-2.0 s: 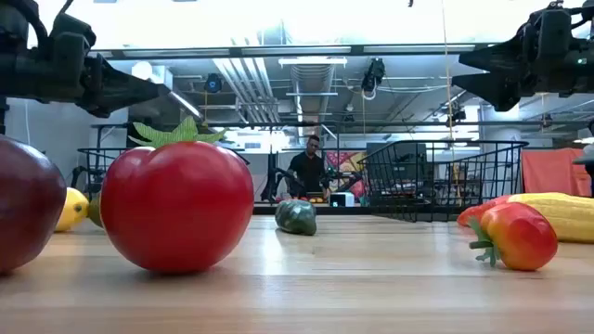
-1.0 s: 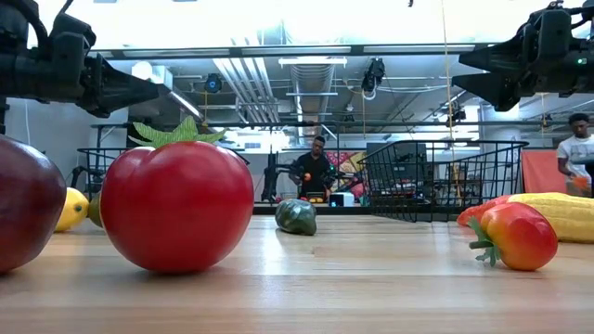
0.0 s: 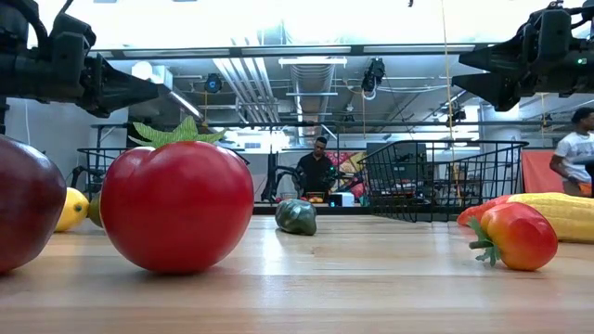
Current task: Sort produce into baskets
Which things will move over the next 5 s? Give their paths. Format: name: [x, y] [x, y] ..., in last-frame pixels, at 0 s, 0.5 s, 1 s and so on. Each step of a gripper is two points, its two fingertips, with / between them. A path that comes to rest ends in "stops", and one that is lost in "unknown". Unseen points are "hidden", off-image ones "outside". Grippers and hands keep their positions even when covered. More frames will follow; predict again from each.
robot's left gripper: [158, 94]/[157, 90] [158, 94]/[157, 90] [158, 96]/[158, 92] [158, 92]/[158, 81] [158, 94]/[159, 81] [156, 44]/[151, 29] [174, 29]/[170, 18] [178, 20]/[172, 9] [155, 16]/[150, 6] [165, 2]/outside [168, 9]/outside
robot's right gripper: [455, 75]/[448, 92] [454, 72]/[449, 89] [455, 50]/[449, 86] [452, 57]/[450, 91] [446, 53]/[445, 84] [406, 54]/[411, 79] [377, 38]/[391, 68] [344, 42]/[363, 68] [308, 110]/[335, 124] [291, 157]/[327, 166] [284, 197]/[322, 199]

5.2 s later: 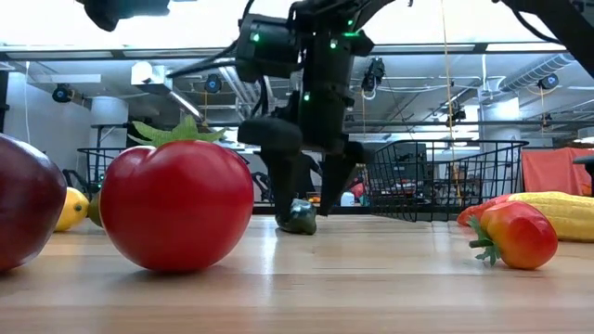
dark green cucumber: [296, 217] [303, 217] [310, 207] [304, 133] [267, 69] [240, 32] hidden hidden hidden hidden hidden
robot's left gripper: [170, 13]/[169, 5] [174, 19]/[172, 12] [175, 20]/[174, 13] [175, 21]/[175, 13] [176, 20]/[175, 13] outside outside outside stops
robot's right gripper: [285, 218]/[324, 216] [293, 226]/[323, 225] [310, 215]/[320, 215] [303, 144]/[310, 146] [263, 71]/[269, 74] [230, 51]/[236, 54] [212, 96]/[218, 99] [206, 106]/[212, 108] [204, 123]/[211, 124] [210, 126]/[217, 127] [209, 128]/[219, 129]

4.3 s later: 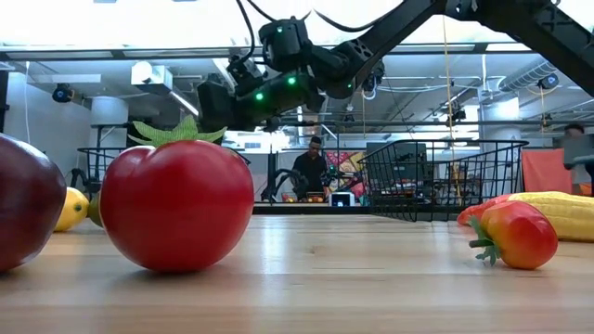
robot's left gripper: outside outside outside outside outside [182, 4]/outside [211, 14]/[213, 2] outside [217, 6]/outside [214, 25]/[217, 12] [210, 79]/[223, 72]
robot's right gripper: [208, 122]/[214, 123] [210, 128]/[218, 129] [209, 127]/[219, 129] [209, 127]/[219, 128] [234, 106]/[243, 107] [305, 64]/[309, 67] [322, 74]/[324, 78] [350, 69]/[351, 73] [395, 31]/[395, 44] [408, 52]/[410, 64] [407, 57]/[409, 68]

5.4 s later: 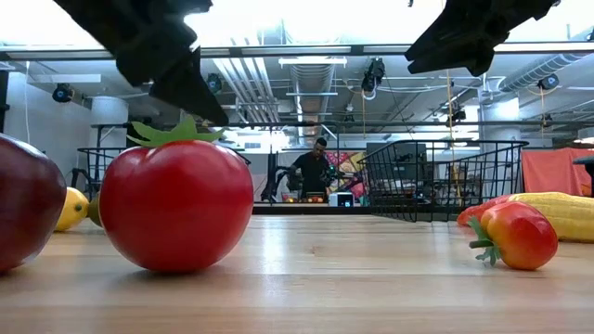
round red tomato: hidden hidden hidden hidden hidden hidden [241, 161] [265, 58] [258, 48] [254, 30] [257, 15]
robot's left gripper: [213, 115]/[225, 123] [202, 145]/[210, 142] [206, 168]/[215, 169] [206, 176]/[217, 178] [209, 187]/[221, 190] [213, 195]/[225, 199] [243, 154]/[253, 151] [277, 74]/[265, 30] [274, 69]/[253, 16] [274, 52]/outside [280, 33]/outside
robot's right gripper: [405, 60]/[408, 71] [405, 62]/[408, 72] [404, 63]/[408, 72] [404, 63]/[408, 72] [404, 63]/[408, 72] [404, 63]/[408, 72] [404, 64]/[407, 72] [365, 51]/[361, 48] [308, 36]/[301, 23] [290, 40]/[275, 8] [274, 14]/outside

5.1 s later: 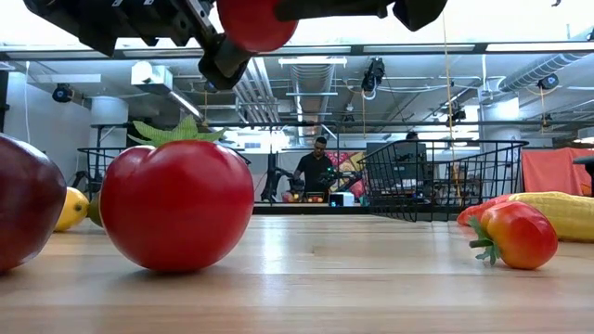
round red tomato: [258, 12] [265, 13] [271, 14] [311, 46] [372, 99] [422, 144] [426, 157] [430, 170] [436, 189] [430, 199] [434, 199]
robot's left gripper: [280, 34]/outside [283, 39]/outside [279, 51]/outside [243, 63]/[240, 24] [234, 67]/[234, 29] [236, 74]/[238, 39] [236, 75]/[240, 43] stops
robot's right gripper: [273, 14]/outside [272, 17]/outside [274, 14]/outside [311, 22]/[311, 3] [380, 83]/[393, 73] [418, 145]/[434, 140] [427, 170]/[437, 160] [425, 173]/[434, 163] [423, 176]/[435, 166] [418, 171]/[430, 163] [406, 166]/[416, 165]

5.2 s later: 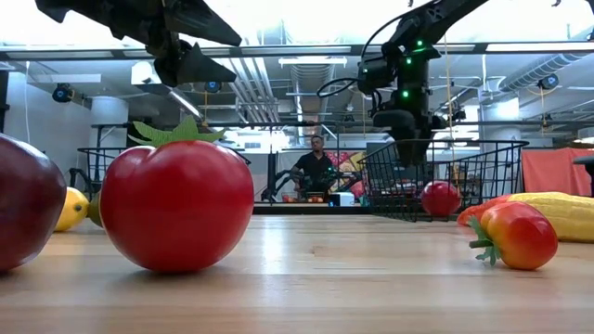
round red tomato: [441, 199] [423, 199] stops
robot's left gripper: [235, 77]/[239, 44] [235, 77]/[239, 44] [235, 77]/[239, 44] [233, 79]/[235, 42] [225, 66]/[221, 19] [202, 64]/[195, 21] [160, 118]/[139, 102] [150, 154]/[125, 163] [142, 178]/[119, 192] [139, 192]/[118, 208] [139, 201]/[121, 216]
robot's right gripper: [408, 166]/[416, 165] [424, 166]/[424, 166] [427, 176]/[427, 176] [415, 165]/[415, 165] [405, 98]/[405, 98] [382, 59]/[382, 59] stops

